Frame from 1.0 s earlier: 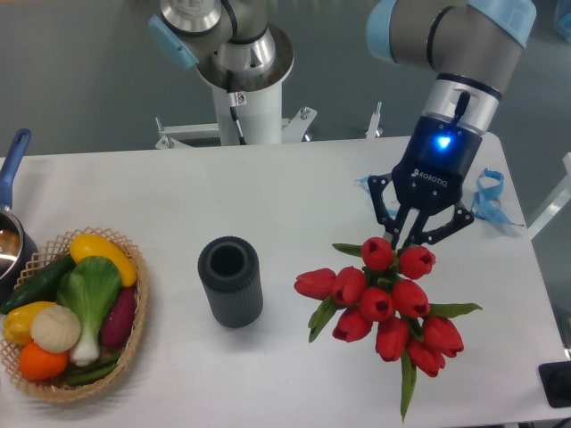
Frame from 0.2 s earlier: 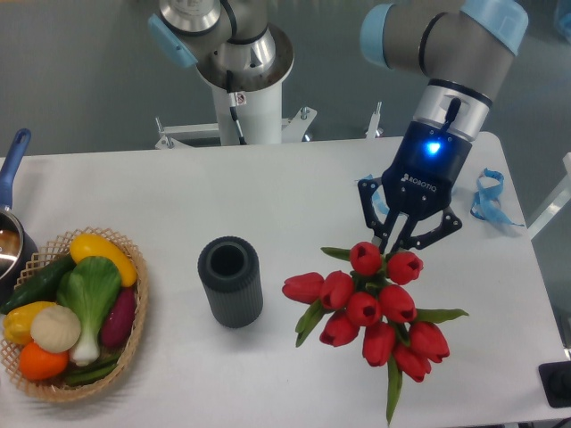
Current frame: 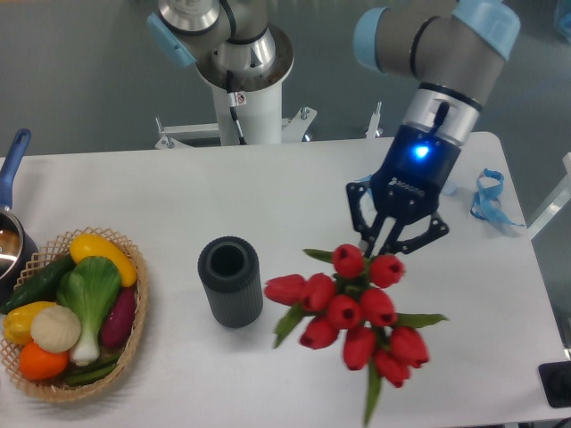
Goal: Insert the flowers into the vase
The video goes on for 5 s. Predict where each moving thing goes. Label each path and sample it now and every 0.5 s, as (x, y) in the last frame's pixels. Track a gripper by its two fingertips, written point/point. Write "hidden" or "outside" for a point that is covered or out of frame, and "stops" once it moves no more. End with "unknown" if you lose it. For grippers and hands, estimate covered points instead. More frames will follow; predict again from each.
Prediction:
red tulip bouquet: (353, 314) (254, 250) (210, 191) (210, 191) (210, 190) (210, 197) (208, 220) (207, 241) (205, 251) (204, 257) (206, 263)
gripper: (369, 274)/(363, 271) (278, 261)/(272, 257) (215, 195)/(211, 190) (212, 199)/(208, 194) (227, 214)/(223, 210) (225, 220)/(221, 215) (223, 234)/(220, 230) (221, 245)/(218, 241) (220, 254)/(216, 249) (224, 258)/(217, 249) (236, 266)/(214, 239)

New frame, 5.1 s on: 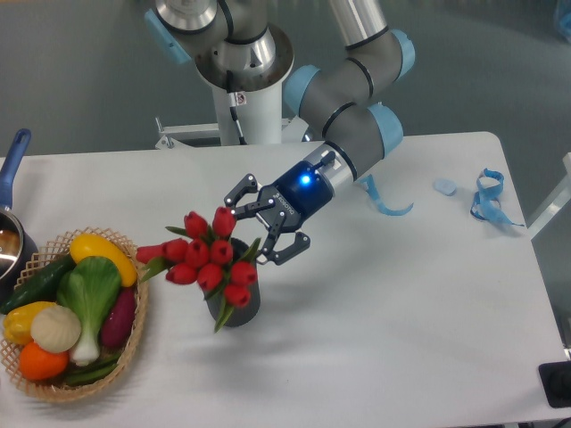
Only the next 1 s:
gripper: (241, 268)/(214, 235) (270, 261)/(232, 223) (339, 232)/(294, 205)

